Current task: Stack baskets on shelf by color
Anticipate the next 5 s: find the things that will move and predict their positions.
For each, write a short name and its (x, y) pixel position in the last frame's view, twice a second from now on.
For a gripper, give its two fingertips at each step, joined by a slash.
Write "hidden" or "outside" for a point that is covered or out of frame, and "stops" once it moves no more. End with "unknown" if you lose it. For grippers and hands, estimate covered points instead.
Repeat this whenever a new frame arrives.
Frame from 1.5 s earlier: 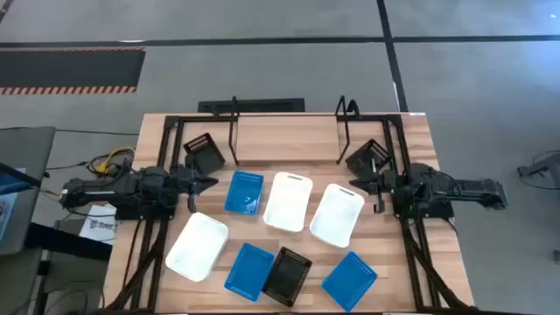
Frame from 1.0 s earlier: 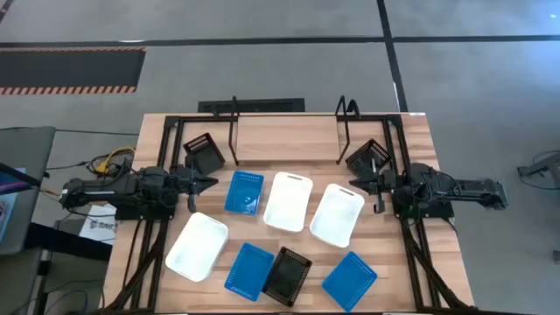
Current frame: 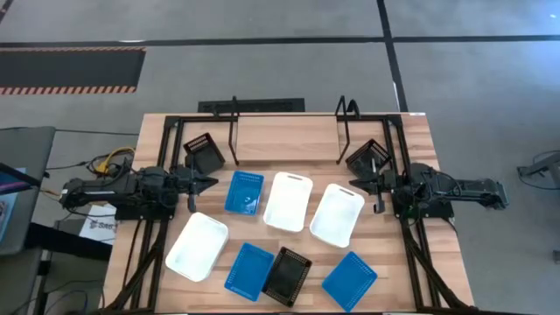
robot's left gripper: (219, 182)/(219, 182) (219, 182)/(219, 182) (219, 182)/(219, 182) (219, 182)/(219, 182) (216, 169)/(216, 169) (209, 155)/(209, 155) (205, 151)/(205, 151) (199, 141)/(199, 141) (206, 147)/(206, 147) (204, 167)/(208, 171) (204, 173)/(210, 179)
robot's right gripper: (349, 184)/(349, 183) (349, 184)/(349, 184) (349, 184)/(349, 184) (349, 184)/(349, 184) (350, 184)/(350, 183) (368, 165)/(368, 165) (384, 156)/(384, 156) (390, 145)/(390, 145) (383, 142)/(383, 142) (389, 139)/(389, 139) (389, 139)/(389, 139)

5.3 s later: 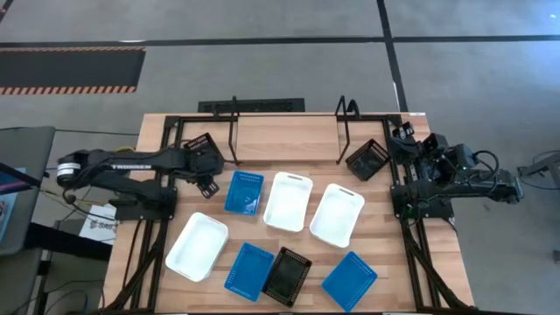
small black basket: (204, 155) (204, 155) (202, 150) (211, 112) (253, 107) (273, 115) (285, 125) (292, 130) (289, 132) stops
robot's left gripper: (203, 172)/(208, 179) (199, 171)/(204, 178) (205, 171)/(205, 172) (211, 139)/(211, 139) (250, 129)/(250, 129) (273, 143)/(273, 143) (280, 148)/(280, 148) (285, 147)/(285, 147) (282, 149)/(282, 149) (279, 153)/(279, 153) (280, 153)/(280, 153)

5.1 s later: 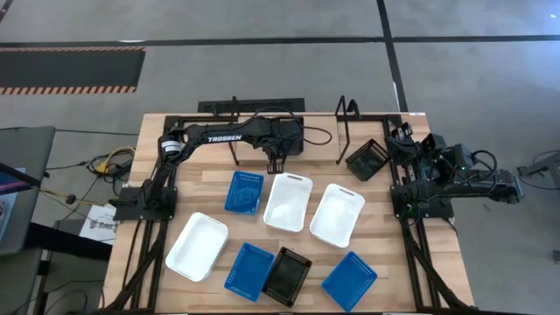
white basket: (197, 247) (197, 247) (197, 247) (197, 247) (197, 247) (197, 247) (197, 247) (197, 247) (197, 247) (201, 241) (220, 211)
robot's left gripper: (280, 152)/(280, 154) (287, 142)/(287, 149) (269, 142)/(271, 150) (239, 159)/(243, 167) (193, 195)/(196, 202) (205, 207)/(205, 215) (204, 211)/(203, 219) (202, 212)/(200, 220) (203, 212)/(202, 220) (202, 218)/(202, 218) (208, 207)/(208, 207)

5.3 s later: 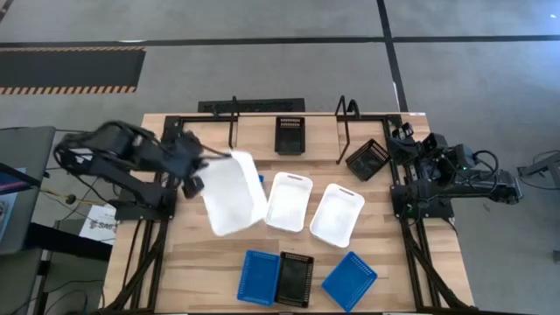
white basket: (231, 192) (252, 143) (262, 133) (259, 135) (256, 135) (253, 135) (253, 134) (258, 129) (260, 129) (258, 136) (258, 133)
robot's left gripper: (208, 162)/(208, 162) (233, 110)/(233, 110) (247, 107)/(247, 107) (248, 108)/(248, 108) (245, 104)/(245, 104) (240, 102)/(240, 102) (244, 110)/(244, 110) (245, 107)/(245, 107) (246, 107)/(246, 107) (245, 115)/(245, 115) (246, 112)/(247, 112)

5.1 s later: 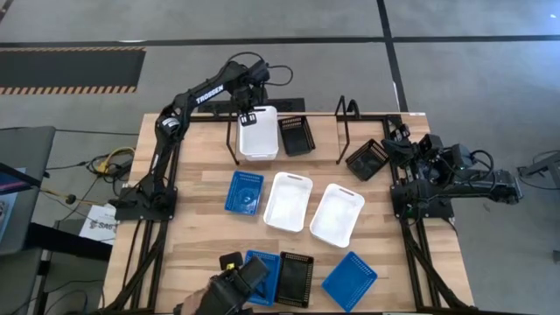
robot's left gripper: (246, 111)/(246, 112) (249, 107)/(250, 113) (246, 89)/(249, 96) (229, 92)/(234, 99) (226, 113)/(230, 121) (214, 118)/(217, 126) stops
robot's right gripper: (383, 142)/(383, 142) (383, 142)/(383, 142) (368, 139)/(368, 138) (332, 138)/(332, 138) (317, 132)/(317, 132) (316, 140)/(316, 140) (314, 144)/(314, 144) (305, 124)/(305, 124) (329, 125)/(329, 125) (359, 151)/(359, 151) (358, 167)/(361, 165)

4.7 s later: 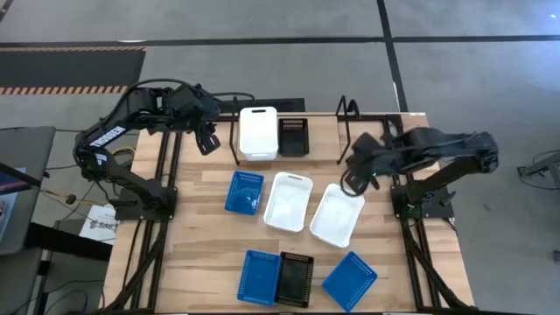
robot's left gripper: (211, 117)/(215, 125) (211, 117)/(215, 125) (211, 117)/(215, 125) (211, 117)/(215, 125) (212, 119)/(216, 127) (212, 119)/(216, 126) (212, 119)/(216, 126) (212, 119)/(217, 127) (239, 155)/(241, 163) (264, 183)/(264, 191) (267, 187)/(268, 195)
robot's right gripper: (356, 163)/(357, 162) (366, 162)/(370, 160) (385, 161)/(394, 158) (372, 151)/(381, 147) (373, 150)/(381, 146) (363, 163)/(370, 159) (348, 188)/(353, 182) (318, 200)/(321, 194) (300, 188)/(301, 180) (306, 167)/(303, 155) (309, 154)/(307, 142)

